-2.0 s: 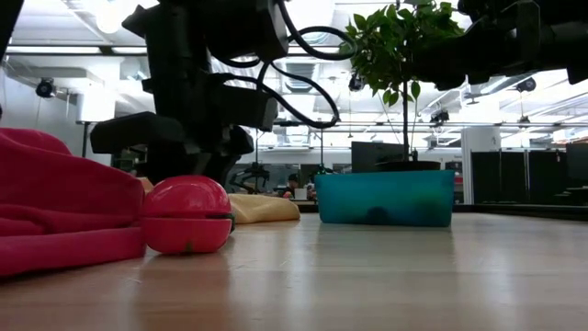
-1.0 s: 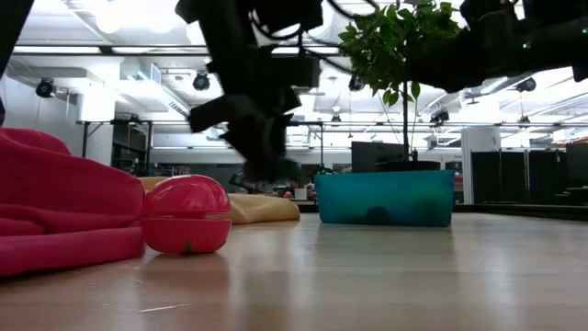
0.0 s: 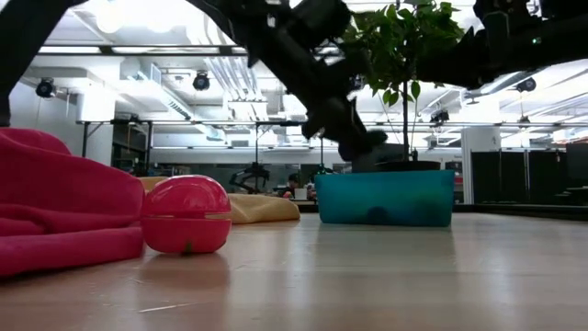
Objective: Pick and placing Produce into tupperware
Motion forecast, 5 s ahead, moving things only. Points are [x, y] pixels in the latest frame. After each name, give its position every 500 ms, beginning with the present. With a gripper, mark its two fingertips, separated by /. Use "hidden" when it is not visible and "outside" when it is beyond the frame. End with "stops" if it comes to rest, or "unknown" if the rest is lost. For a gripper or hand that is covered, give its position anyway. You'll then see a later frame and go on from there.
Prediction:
dark green toy cucumber: [367, 141] [369, 170] [363, 190] [356, 210] stops
robot's left gripper: [368, 141]/[367, 147] [370, 170]/[369, 178] [373, 171]/[370, 179] [374, 167]/[370, 181] [329, 110]/[325, 123] [313, 70]/[310, 65] [268, 114]/[259, 75] [216, 110]/[203, 64] [195, 175]/[182, 165] [190, 219]/[172, 232] [196, 227]/[174, 244]
robot's right gripper: [415, 70]/[415, 76] [416, 76]/[416, 80] [416, 78]/[416, 82] [416, 78]/[417, 83] [417, 79]/[417, 84] [417, 79]/[417, 86] [418, 79]/[417, 89] [420, 92]/[419, 102] [422, 97]/[421, 106] [422, 99]/[421, 108] [423, 103]/[422, 112]

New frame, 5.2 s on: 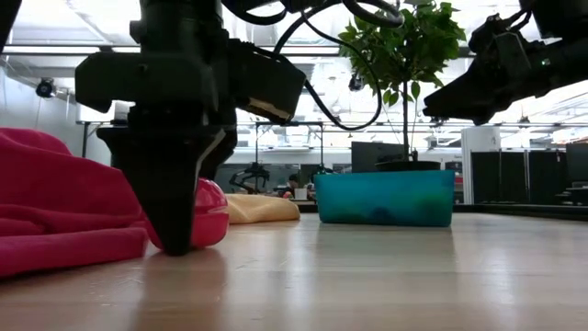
red toy tomato: [186, 213] [187, 212] [202, 206] [254, 188] [325, 147] [339, 154] [352, 160] [360, 185] stops
robot's left gripper: [197, 228]/[174, 245] [197, 229]/[178, 242] [209, 223]/[181, 234] [261, 210]/[243, 217] [336, 149]/[330, 151] [351, 142]/[350, 146] [357, 166]/[355, 174] [371, 156]/[369, 164] [409, 84]/[409, 84] outside outside
robot's right gripper: [424, 104]/[423, 113] [424, 105]/[423, 113] [424, 107]/[424, 115] [423, 102]/[422, 111] [419, 71]/[418, 83] [425, 42]/[424, 56] [426, 37]/[424, 50] [426, 31]/[424, 42] [427, 28]/[425, 39] [467, 7]/[447, 25] [490, 9]/[489, 10]

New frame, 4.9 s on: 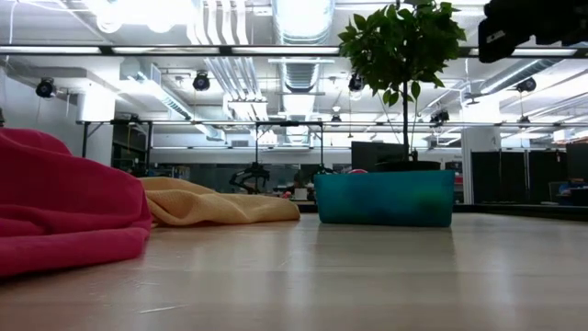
robot's left gripper: outside outside outside [260, 19]/[260, 19] [234, 67]/[234, 66] [185, 80]/[185, 80] [154, 93]/[154, 93] [147, 109]/[147, 109] stops
robot's right gripper: [487, 6]/[483, 8] [477, 24]/[477, 24] [459, 76]/[459, 76] [454, 83]/[454, 83] [453, 76]/[453, 76] [449, 77]/[449, 77] [449, 77]/[449, 77] [449, 78]/[449, 78] stops

